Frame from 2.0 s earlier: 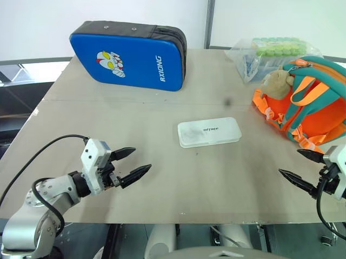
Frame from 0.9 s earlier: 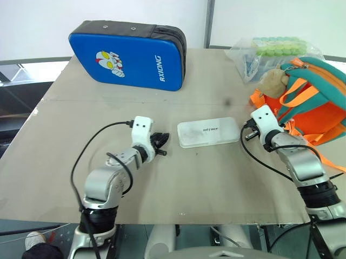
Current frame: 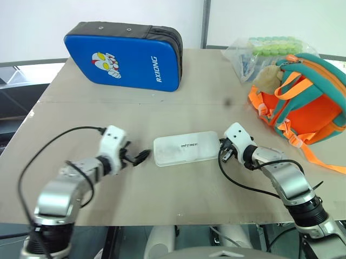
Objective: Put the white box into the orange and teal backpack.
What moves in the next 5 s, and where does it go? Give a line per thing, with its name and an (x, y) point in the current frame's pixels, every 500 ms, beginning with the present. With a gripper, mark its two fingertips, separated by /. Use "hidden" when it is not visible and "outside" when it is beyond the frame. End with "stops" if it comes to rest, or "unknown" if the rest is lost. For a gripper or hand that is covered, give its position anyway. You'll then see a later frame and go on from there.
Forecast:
white flat box: (187, 148) (184, 149) (176, 148) (179, 145) (185, 128) (189, 108) (160, 99) (128, 95) (137, 92) (143, 93) (148, 99)
orange and teal backpack: (307, 98) (307, 99) (309, 100) (311, 101) (313, 99) (310, 96) (286, 93) (218, 101) (221, 103) stops
beige plush keychain: (268, 79) (269, 80) (271, 80) (274, 81) (277, 79) (274, 73) (247, 74) (180, 108) (191, 115) (208, 126) (207, 126)
left gripper: (151, 151)/(131, 142) (159, 149)/(149, 152) (167, 145)/(161, 150) (172, 145)/(168, 149) (180, 129)/(176, 133) (185, 111)/(180, 116) (160, 102)/(157, 107) (130, 100)/(129, 105) (136, 102)/(133, 100) (137, 106)/(134, 98) (140, 112)/(137, 103)
right gripper: (218, 140)/(232, 134) (216, 140)/(229, 135) (208, 138)/(221, 133) (218, 134)/(231, 125) (250, 119)/(267, 108) (277, 96)/(291, 89) (244, 82)/(255, 85) (206, 115)/(213, 109) (212, 119)/(217, 113) (219, 116)/(223, 110) (218, 114)/(223, 109)

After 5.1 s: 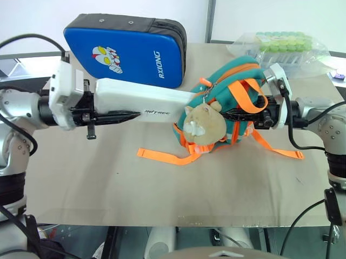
white flat box: (150, 101) (146, 125) (163, 128) (160, 106) (152, 109) (159, 124) (184, 107) (168, 117) (152, 128) (151, 134) hidden
orange and teal backpack: (222, 103) (218, 115) (216, 118) (216, 110) (218, 112) (223, 119) (231, 107) (225, 113) (220, 119) (217, 122) (224, 120)
beige plush keychain: (204, 124) (239, 148) (253, 145) (222, 131) (217, 136) (245, 151) (252, 126) (245, 138) (239, 150) (235, 153) (219, 140)
left gripper: (141, 113)/(138, 105) (135, 137)/(133, 124) (152, 140)/(149, 129) (153, 118)/(150, 109) (145, 121)/(142, 111) (150, 136)/(147, 125) (175, 118)/(171, 111) (159, 129)/(156, 119) (143, 139)/(141, 128) (149, 144)/(146, 132) (180, 134)/(176, 124)
right gripper: (217, 114)/(222, 109) (227, 119)/(229, 112) (232, 114)/(234, 109) (228, 121)/(238, 110) (224, 127)/(234, 115) (230, 124)/(233, 118) (249, 113)/(251, 107) (238, 119)/(240, 113) (227, 126)/(230, 119) (221, 129)/(224, 122) (217, 129)/(222, 122)

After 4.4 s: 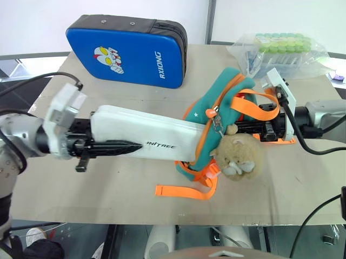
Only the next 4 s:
orange and teal backpack: (216, 122) (222, 120) (229, 118) (236, 108) (231, 102) (232, 101) (221, 92) (223, 90) (242, 87)
beige plush keychain: (238, 156) (222, 142) (206, 129) (195, 111) (200, 97) (203, 95) (164, 85) (167, 125) (176, 100)
left gripper: (143, 146)/(140, 133) (174, 136)/(170, 125) (204, 126)/(199, 118) (215, 106)/(210, 101) (164, 84)/(131, 90) (214, 93)/(202, 97) (165, 81)/(160, 86) (169, 121)/(165, 125) (181, 98)/(174, 97)
right gripper: (222, 128)/(225, 121) (218, 129)/(222, 122) (214, 130)/(219, 123) (209, 117)/(214, 112) (215, 102)/(220, 101) (217, 104)/(221, 101) (233, 73)/(237, 75) (244, 76)/(248, 74) (252, 87)/(257, 85)

